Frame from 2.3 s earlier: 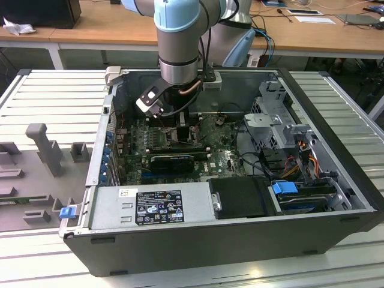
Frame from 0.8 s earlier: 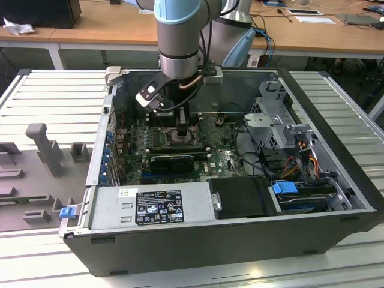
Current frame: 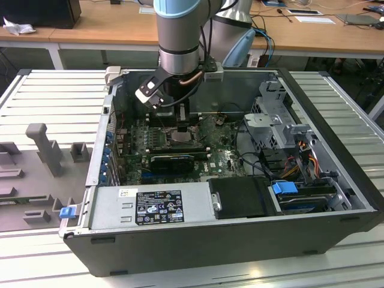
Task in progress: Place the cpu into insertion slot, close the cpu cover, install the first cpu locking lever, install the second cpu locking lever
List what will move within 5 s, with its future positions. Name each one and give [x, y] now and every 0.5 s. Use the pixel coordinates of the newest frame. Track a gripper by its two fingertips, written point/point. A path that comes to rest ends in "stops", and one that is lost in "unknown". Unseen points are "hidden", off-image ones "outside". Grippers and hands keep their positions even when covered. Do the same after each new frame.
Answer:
gripper: [182, 132]/[182, 132] [186, 131]/[186, 131] [186, 131]/[186, 130] [186, 130]/[186, 130] [186, 129]/[186, 129] [186, 128]/[186, 128] [187, 126]/[187, 126] [187, 125]/[187, 125] [190, 125]/[190, 125] [190, 123]/[190, 123] [190, 121]/[190, 121]

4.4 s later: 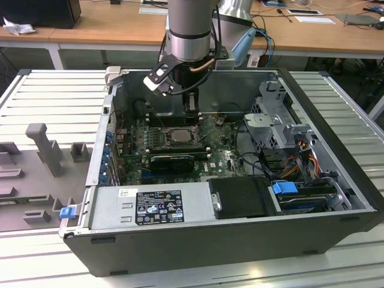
gripper: [190, 124]/[190, 124] [190, 122]/[190, 122] [191, 120]/[191, 119] [196, 120]/[196, 119] [198, 119]/[198, 119] [199, 119]/[199, 119] [202, 119]/[202, 119] [205, 119]/[204, 118] [207, 119]/[207, 118] [209, 119]/[209, 118] [210, 119]/[210, 118]

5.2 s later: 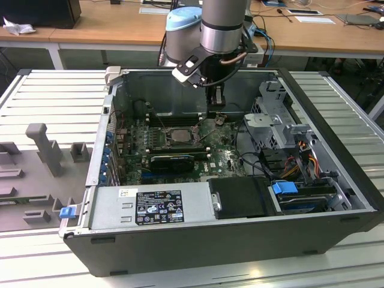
gripper: [211, 119]/[211, 118] [213, 119]/[213, 118] [216, 118]/[216, 118] [216, 121]/[216, 120] [221, 121]/[221, 121] [221, 123]/[221, 123] [221, 125]/[221, 125] [220, 126]/[220, 126] [217, 125]/[217, 125] [213, 124]/[213, 124] [212, 124]/[212, 124]

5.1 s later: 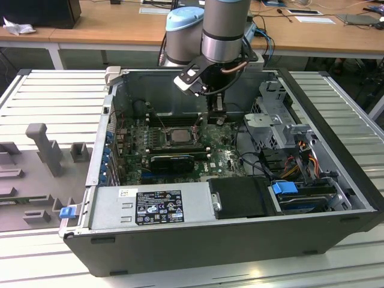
metal CPU socket cover: [199, 126] [198, 126] [197, 126] [196, 125] [196, 125] [195, 125] [194, 125] [188, 130] [181, 136] stops
gripper: [212, 124]/[212, 124] [210, 124]/[210, 124] [209, 124]/[209, 124] [208, 124]/[208, 124] [206, 124]/[206, 124] [204, 124]/[204, 124] [204, 124]/[204, 124] [202, 124]/[202, 124] [201, 125]/[201, 125] [199, 127]/[199, 127] [193, 130]/[193, 130]

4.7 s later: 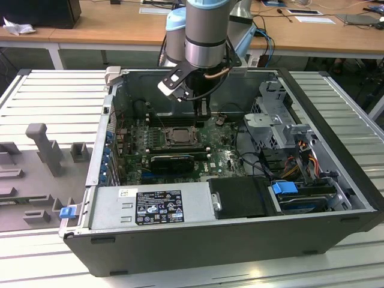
gripper: [199, 128]/[198, 128] [189, 131]/[189, 131] [185, 131]/[185, 131] [182, 132]/[182, 131] [181, 130]/[181, 130] [181, 128]/[181, 127] [181, 126]/[181, 126] [181, 124]/[181, 124] [181, 122]/[181, 122] stops

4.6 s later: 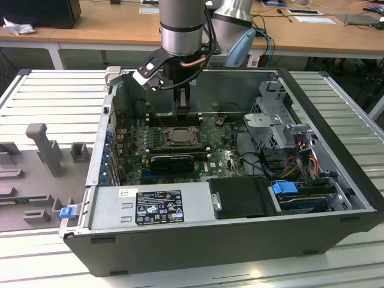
gripper: [181, 121]/[181, 121] [181, 120]/[181, 120] [182, 117]/[182, 117] [182, 114]/[182, 114] [182, 111]/[182, 111] stops

